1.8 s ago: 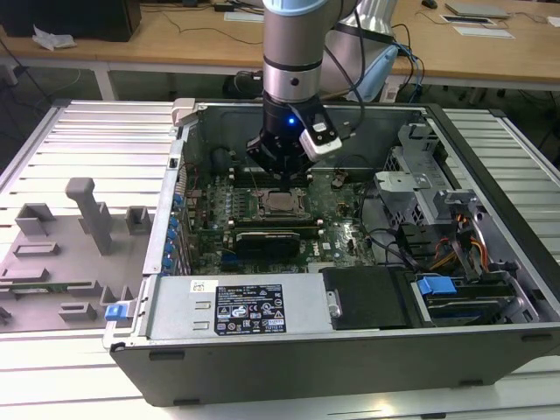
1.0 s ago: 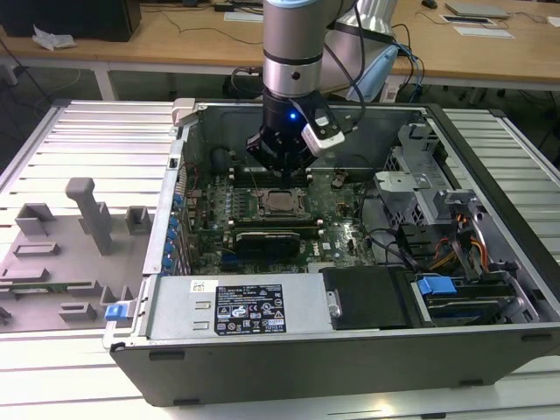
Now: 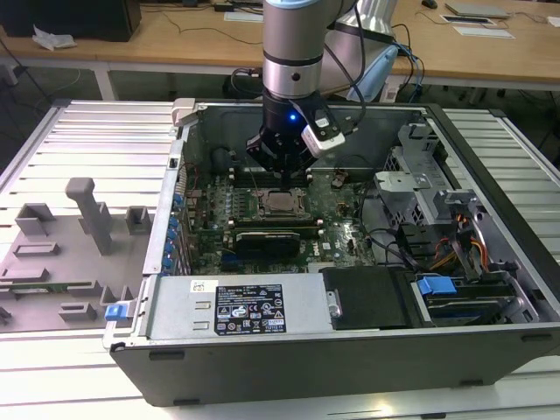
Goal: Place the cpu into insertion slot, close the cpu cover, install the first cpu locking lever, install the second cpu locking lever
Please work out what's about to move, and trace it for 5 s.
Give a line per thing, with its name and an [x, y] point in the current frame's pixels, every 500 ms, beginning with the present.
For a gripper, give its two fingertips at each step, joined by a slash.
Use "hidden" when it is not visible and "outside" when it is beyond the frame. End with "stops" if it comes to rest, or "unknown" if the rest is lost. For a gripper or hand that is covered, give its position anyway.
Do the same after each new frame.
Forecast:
gripper: [285, 187]/[285, 187] [285, 187]/[285, 187] [285, 187]/[284, 187] [283, 187]/[283, 187] [281, 187]/[280, 187] [278, 187]/[278, 187] [276, 186]/[276, 186] [273, 186]/[273, 186] [271, 186]/[271, 186] stops

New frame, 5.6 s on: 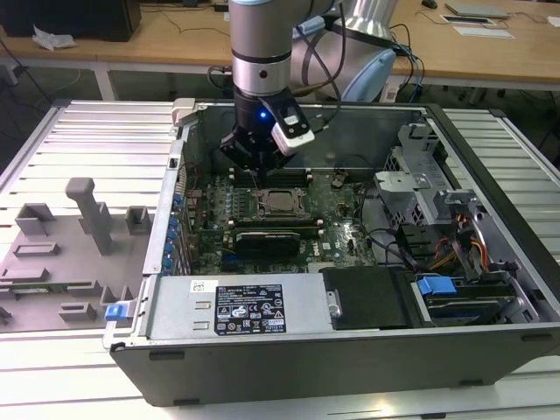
gripper: [262, 186]/[262, 186] [254, 185]/[254, 185] [251, 185]/[251, 185] [251, 182]/[251, 182] [251, 177]/[251, 177] [251, 175]/[251, 175] [246, 175]/[246, 175] [242, 175]/[241, 175] [240, 169]/[239, 169] [240, 162]/[240, 162] [240, 161]/[240, 161]

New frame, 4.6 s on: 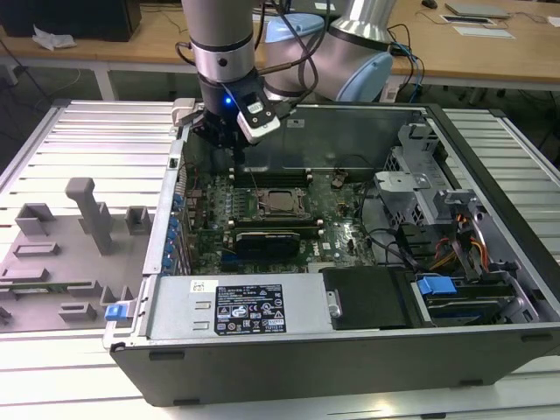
metal cpu locking lever: [253, 177] [253, 177] [255, 176] [257, 175] [266, 178] [275, 181] stops
gripper: [240, 161]/[240, 161] [240, 161]/[240, 162] [246, 162]/[246, 162] [252, 163]/[252, 163] [256, 163]/[256, 163] [264, 163]/[264, 163] [272, 163]/[271, 163] [275, 163]/[275, 163] [279, 165]/[278, 165] [284, 166]/[284, 166] [287, 167]/[286, 167]

